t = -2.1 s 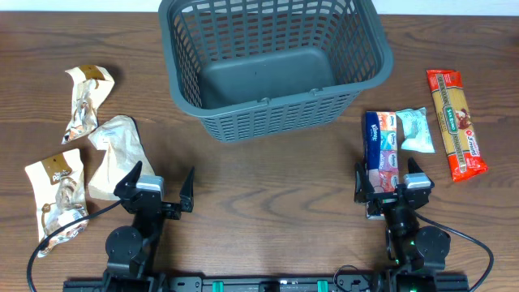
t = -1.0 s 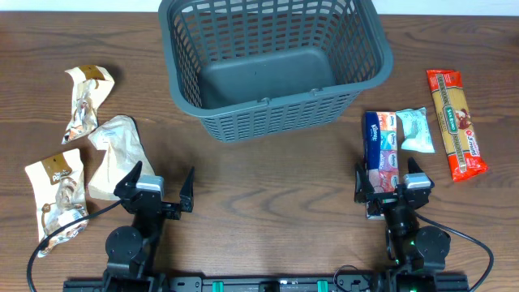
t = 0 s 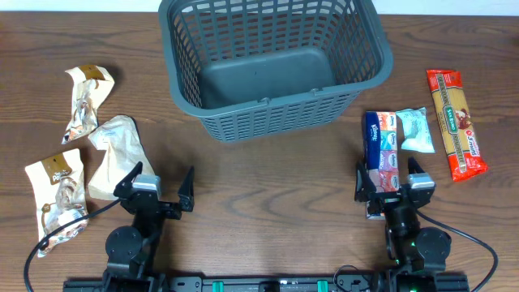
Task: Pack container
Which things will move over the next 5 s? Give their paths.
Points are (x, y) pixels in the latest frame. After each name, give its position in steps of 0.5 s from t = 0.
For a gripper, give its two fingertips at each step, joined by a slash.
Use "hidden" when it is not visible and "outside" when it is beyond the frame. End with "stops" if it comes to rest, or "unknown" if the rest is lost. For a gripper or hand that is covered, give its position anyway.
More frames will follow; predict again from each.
robot's left gripper: (143, 163)/(186, 169) (132, 150)/(177, 150) (126, 132)/(174, 131) (128, 132)/(168, 131) (145, 141)/(148, 140) (170, 129)/(171, 129) (178, 142)/(178, 142) (202, 141)/(203, 141) (214, 134)/(214, 134) (218, 134)/(219, 134) (217, 139)/(218, 139)
robot's right gripper: (362, 163)/(404, 159) (382, 145)/(427, 145) (389, 122)/(438, 119) (401, 109)/(430, 102) (424, 59)/(429, 59) (414, 41)/(414, 41) (366, 57)/(366, 57) (360, 68)/(360, 68) (358, 69)/(358, 69) (353, 73)/(353, 73) (350, 82)/(350, 82)

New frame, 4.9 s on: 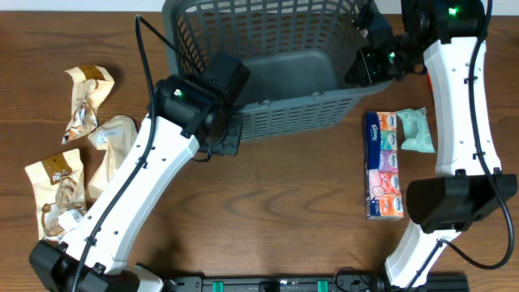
robot's left gripper: (219, 140)/(220, 140) (215, 135)/(216, 135) (214, 129)/(215, 129) (212, 128)/(213, 128) (204, 126)/(220, 131) (187, 124)/(215, 130) (114, 122)/(169, 120) (91, 120)/(145, 113) (84, 120)/(136, 110) (84, 116)/(137, 106) (84, 115)/(137, 105)
robot's right gripper: (349, 79)/(349, 79) (350, 92)/(350, 92) (341, 98)/(341, 98) (337, 95)/(337, 95) (333, 81)/(346, 77) (330, 55)/(355, 44) (409, 13)/(454, 13) (478, 44)/outside (427, 104)/(463, 119) (400, 152)/(440, 163) (380, 174)/(418, 178)

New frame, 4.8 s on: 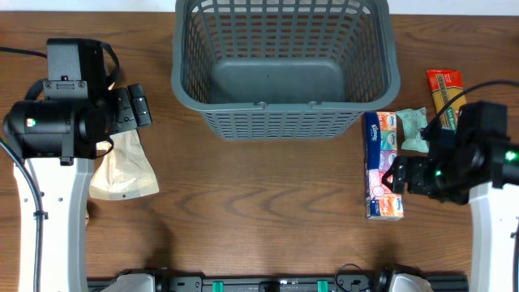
Kleenex tissue multipack: (384, 165) (384, 165) (384, 165) (389, 156) (395, 147) (411, 115) (431, 63) (406, 53) (346, 69) (285, 85) (274, 96)
robot's right gripper: (387, 180)/(427, 187) (371, 157)/(405, 157) (365, 162)/(397, 163) (369, 163)/(397, 166) (379, 163)/(389, 165) (401, 106)/(412, 108) (439, 46)/(453, 48) (359, 39)/(369, 26) (306, 59)/(308, 44) (276, 103)/(276, 93) (271, 112)/(272, 94)

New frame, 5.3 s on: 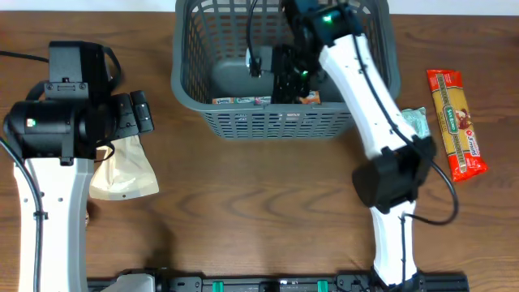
small teal packet: (415, 130) (415, 130) (415, 130) (415, 130) (415, 130) (415, 130) (415, 130) (415, 130) (414, 131) (410, 132) (462, 10)
robot's right gripper: (273, 104)/(277, 70) (389, 34)/(439, 5) (446, 94)/(493, 95) (408, 163)/(450, 170) (410, 162)/(455, 161) (401, 153)/(437, 147) (406, 134)/(442, 125) (398, 141)/(431, 135) (405, 139)/(422, 137) (408, 140)/(411, 140) (470, 15)/(474, 14)

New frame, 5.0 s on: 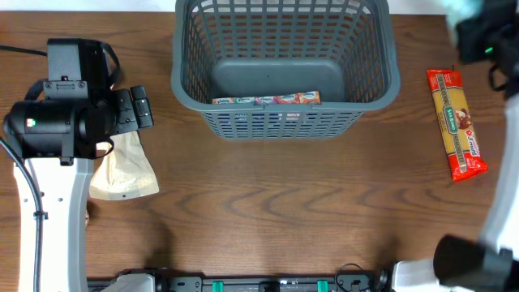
small teal packet: (462, 10) (323, 22) (282, 68) (281, 82) (284, 79) stops
robot's right gripper: (470, 15)/(474, 14) (321, 32)/(323, 30) (283, 85)/(284, 83) (287, 98)/(292, 84) (381, 13)/outside (492, 83)/outside (472, 100)/(515, 100) (450, 117)/(487, 122) (437, 113)/(471, 116) (434, 121)/(469, 122) (441, 128)/(456, 129)

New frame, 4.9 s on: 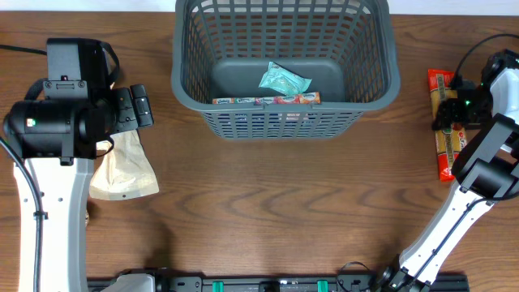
small teal packet: (285, 79) (285, 79) (285, 79) (285, 79) (285, 79) (285, 77) (286, 73) (288, 69) stops
red spaghetti packet: (448, 125) (441, 119) (443, 50) (436, 12) (311, 37) (273, 63) (276, 76) (278, 90) stops
robot's left gripper: (87, 113)/(139, 105) (87, 113)/(139, 105) (87, 116)/(140, 107) (88, 118)/(140, 109) (88, 121)/(140, 113) (88, 121)/(140, 113) (88, 121)/(140, 113) (62, 131)/(112, 120) (84, 128)/(125, 122) (83, 124)/(125, 121) (100, 149)/(139, 145)
robot's right gripper: (437, 128)/(461, 129) (437, 124)/(442, 124) (441, 47)/(446, 47) outside (289, 35)/(290, 31) (280, 83)/(280, 80) (282, 75)/(286, 35) (440, 1)/outside (448, 46)/(496, 45) (417, 69)/(454, 75) (403, 74)/(438, 79)

